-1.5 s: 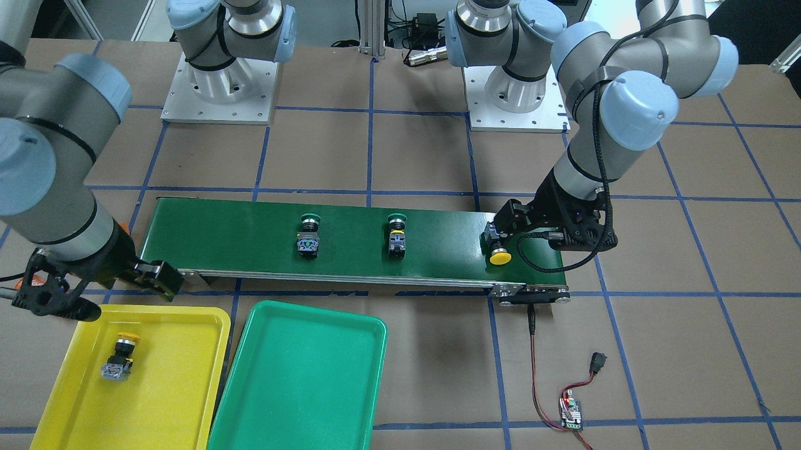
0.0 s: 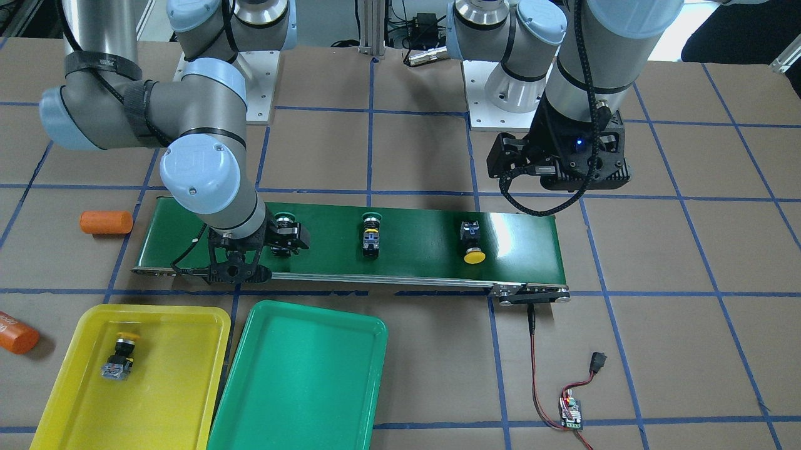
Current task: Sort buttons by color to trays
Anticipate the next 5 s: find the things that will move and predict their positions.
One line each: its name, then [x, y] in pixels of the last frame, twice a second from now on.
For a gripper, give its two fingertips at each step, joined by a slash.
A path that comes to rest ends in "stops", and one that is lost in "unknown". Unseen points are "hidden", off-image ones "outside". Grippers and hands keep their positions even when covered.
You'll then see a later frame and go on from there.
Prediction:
green-capped push button: [284, 235] [269, 253] [253, 271] [245, 294] [257, 331] [266, 355] stops
green-capped push button with yellow tab: [370, 234] [360, 233] [350, 233] [340, 233] [331, 233] [321, 232] [312, 231] [303, 231] [294, 231] [284, 231] [273, 235]
yellow-capped push button: [472, 243] [462, 242] [452, 242] [442, 241] [432, 240] [422, 240] [413, 240] [405, 239] [396, 239] [386, 239] [375, 239]
robot's left gripper: [564, 186]/[504, 187] [561, 191]/[503, 194] [557, 198]/[501, 203] [562, 196]/[505, 202] stops
robot's right gripper: [294, 244]/[247, 243] [287, 236]/[253, 234] [269, 243]/[248, 241] [258, 297]/[233, 295] [271, 339]/[248, 338] [280, 343]/[240, 342] [267, 299]/[213, 295] [267, 229]/[216, 225] [284, 228]/[236, 226] [291, 235]/[245, 233] [284, 236]/[252, 234]

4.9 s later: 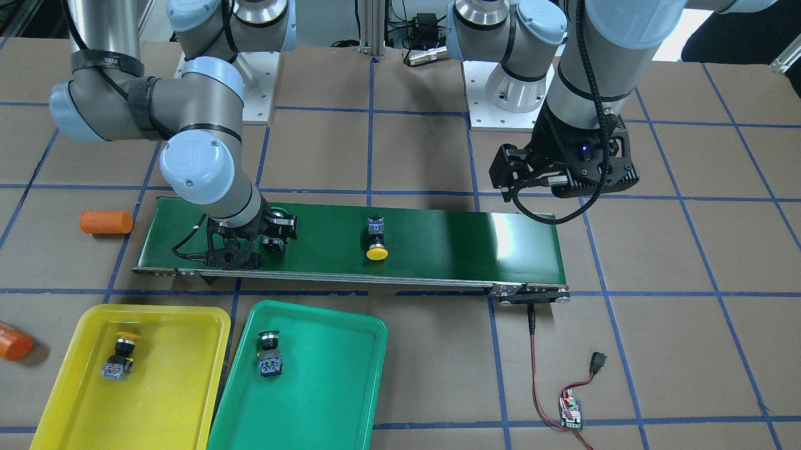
green-capped push button with yellow tab: [274, 230] [268, 267] [262, 304] [265, 327] [277, 338] [289, 350] [294, 355] stops
yellow-capped push button: [377, 239] [368, 238] [358, 238] [350, 237] [341, 237] [332, 236] [323, 236] [313, 236] [303, 235] [294, 235] [287, 234]
robot's right gripper: [286, 236]/[250, 234] [273, 239]/[256, 239] [263, 283]/[244, 282] [288, 337]/[269, 337] [301, 350]/[270, 351] [273, 309]/[220, 307] [265, 239]/[213, 235] [286, 233]/[237, 231] [298, 231]/[250, 231] [309, 232]/[262, 233] [305, 231]/[268, 232]

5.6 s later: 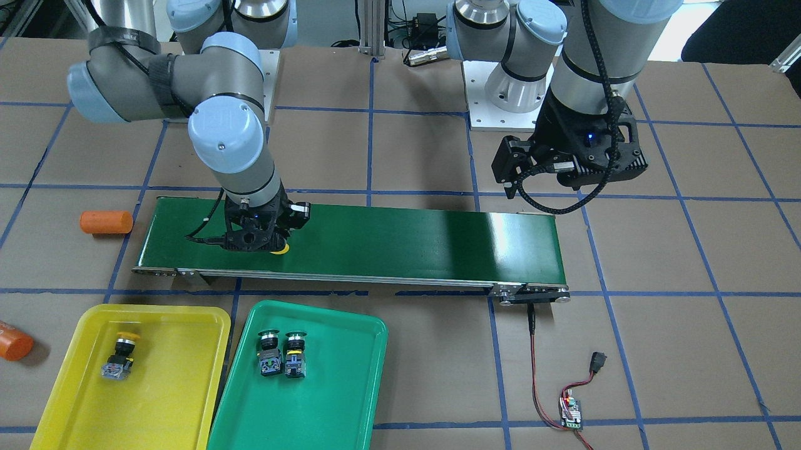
yellow-capped push button: [278, 234] [228, 270] [178, 307] [128, 343] [137, 349] [146, 354] [153, 357] stops
robot's right gripper: [273, 232]/[256, 232] [198, 269]/[178, 267] [147, 324]/[127, 322] [151, 339]/[127, 337] [158, 326]/[101, 319] [164, 208]/[102, 200] [201, 136]/[140, 131] [226, 132]/[166, 131] [208, 129]/[148, 126] [216, 124]/[157, 122] [219, 124]/[160, 122]

